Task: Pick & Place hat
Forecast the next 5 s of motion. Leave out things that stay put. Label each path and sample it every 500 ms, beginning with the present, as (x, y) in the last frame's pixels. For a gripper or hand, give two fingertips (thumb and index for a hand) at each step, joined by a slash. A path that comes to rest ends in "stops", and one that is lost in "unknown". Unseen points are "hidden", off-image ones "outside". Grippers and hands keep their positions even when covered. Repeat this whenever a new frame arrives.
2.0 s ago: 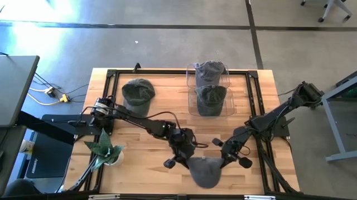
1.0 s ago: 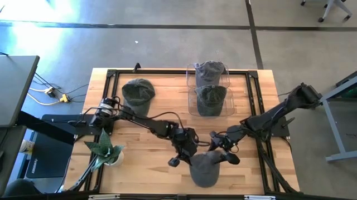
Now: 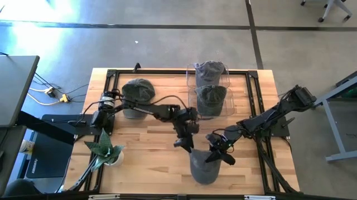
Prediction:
blue-gray baseball cap: (205, 166) (206, 154) (209, 148) (207, 97) (206, 67) (207, 71) stops
hand on the left: outside outside outside outside outside outside outside outside (180, 198)/(180, 191) (182, 197)/(185, 188) (184, 197)/(189, 189)
robot's left gripper: (193, 149)/(191, 153) (193, 131)/(192, 138) (188, 128)/(187, 135) (181, 103)/(181, 110) (182, 85)/(181, 92) (182, 72)/(183, 79) (182, 69)/(183, 76) (183, 68)/(184, 75) (193, 69)/(194, 76) (199, 66)/(201, 76) (203, 70)/(203, 80)
robot's right gripper: (206, 162)/(206, 161) (211, 155)/(211, 155) (216, 146)/(216, 146) (210, 98)/(210, 98) (208, 54)/(208, 54) (208, 64)/(208, 64) (208, 69)/(208, 69) (208, 77)/(208, 76) stops

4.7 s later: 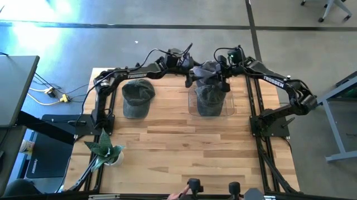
hand on the left: (185, 197)/(189, 186) (183, 198)/(189, 191) (183, 197)/(190, 193) (183, 197)/(189, 193) (182, 195)/(186, 187) (179, 191)/(182, 179) outside outside outside outside outside
robot's left gripper: (202, 66)/(203, 78) (202, 72)/(203, 79) (203, 78)/(203, 78) (203, 77)/(203, 78) (202, 73)/(202, 76) (196, 65)/(198, 70) (194, 65)/(196, 69) (194, 65)/(195, 66) (194, 64)/(194, 64) (193, 68)/(194, 68) (191, 70)/(191, 70)
robot's right gripper: (209, 78)/(209, 78) (209, 78)/(209, 77) (210, 77)/(210, 73) (223, 79)/(222, 73) (219, 77)/(219, 76) (217, 74)/(217, 73) (221, 72)/(223, 68) (221, 66)/(225, 63) (225, 64)/(229, 61) (212, 67)/(215, 64) (213, 63)/(217, 60)

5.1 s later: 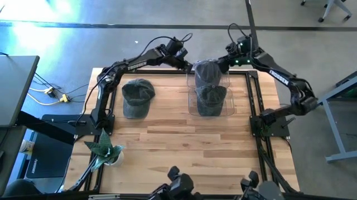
dark green baseball cap: (138, 98) (138, 98) (138, 98) (138, 98) (138, 98) (138, 98) (138, 100) (143, 108) (158, 126) (173, 142) (178, 150)
robot's left gripper: (190, 67)/(190, 67) (196, 68)/(196, 68) (193, 67)/(193, 67) (169, 83)/(169, 83) (139, 96)/(140, 96) (123, 80)/(131, 86) (127, 87)/(130, 91) (136, 97)/(136, 97) (149, 120)/(149, 120) (171, 142)/(171, 142) (168, 139)/(167, 141)
robot's right gripper: (214, 63)/(218, 60) (211, 68)/(214, 65) (214, 69)/(217, 66) (214, 70)/(216, 66) (210, 83)/(211, 79) (209, 87)/(210, 83) (205, 103)/(206, 98) (204, 113)/(205, 108) (206, 118)/(206, 112) (207, 120)/(208, 115) (208, 125)/(209, 120)

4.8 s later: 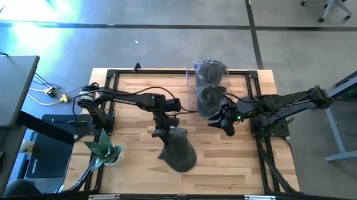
dark green baseball cap: (178, 150) (178, 149) (181, 149) (186, 150) (188, 151) (189, 152) (188, 153) (186, 158) (182, 160) (183, 158) (186, 151)
robot's left gripper: (168, 144)/(168, 144) (158, 133)/(158, 140) (165, 146)/(167, 155) (180, 141)/(181, 144) (183, 146)/(183, 147) (180, 148)/(180, 148) (179, 148)/(179, 148) (176, 147)/(176, 147) (173, 146)/(170, 152) (173, 150)/(172, 154) (182, 142)/(182, 143)
robot's right gripper: (208, 124)/(209, 120) (209, 125)/(209, 120) (208, 124)/(209, 119) (208, 121)/(208, 116) (203, 135)/(202, 129) (196, 144)/(193, 134) (193, 141)/(189, 131) (199, 155)/(197, 153) (198, 153)/(198, 153) (197, 145)/(197, 145) (213, 150)/(211, 145)

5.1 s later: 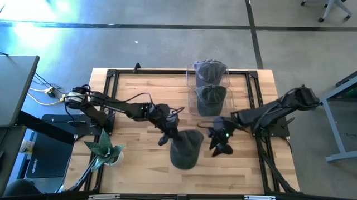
dark green baseball cap: (186, 149) (186, 148) (186, 149) (202, 162) (200, 160) (194, 159) (190, 164) (189, 162) (192, 163) (196, 164) (196, 164)
robot's left gripper: (182, 140)/(182, 140) (182, 140)/(182, 140) (183, 138)/(183, 138) (185, 140)/(180, 147) (193, 141)/(188, 150) (187, 158)/(182, 161) (177, 163)/(177, 163) (182, 160)/(181, 160) (181, 156)/(181, 156) (180, 156)/(180, 156) (188, 152)/(185, 156)
robot's right gripper: (213, 155)/(211, 149) (195, 136)/(195, 127) (196, 149)/(195, 147) (204, 156)/(204, 155) (202, 154)/(202, 154) (204, 156)/(203, 155) (206, 158)/(205, 158) (206, 160)/(200, 154) (209, 165)/(204, 160) (215, 170)/(214, 169) (206, 162)/(206, 162)

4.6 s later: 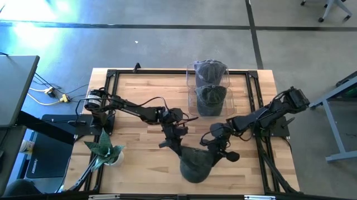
robot's left gripper: (180, 156)/(180, 156) (189, 151)/(185, 156) (184, 157)/(184, 157) (186, 156)/(185, 156) (191, 149)/(191, 149) (188, 145)/(187, 148) (194, 149)/(191, 153) (187, 155)/(187, 155) stops
robot's right gripper: (214, 168)/(214, 168) (205, 161)/(205, 161) (209, 163)/(208, 163) (212, 163)/(208, 161) (199, 154)/(196, 148) (200, 154)/(197, 151) (203, 155)/(203, 155) (210, 159)/(210, 159) (206, 152)/(202, 150) (199, 155)/(195, 150) (202, 156)/(198, 151)

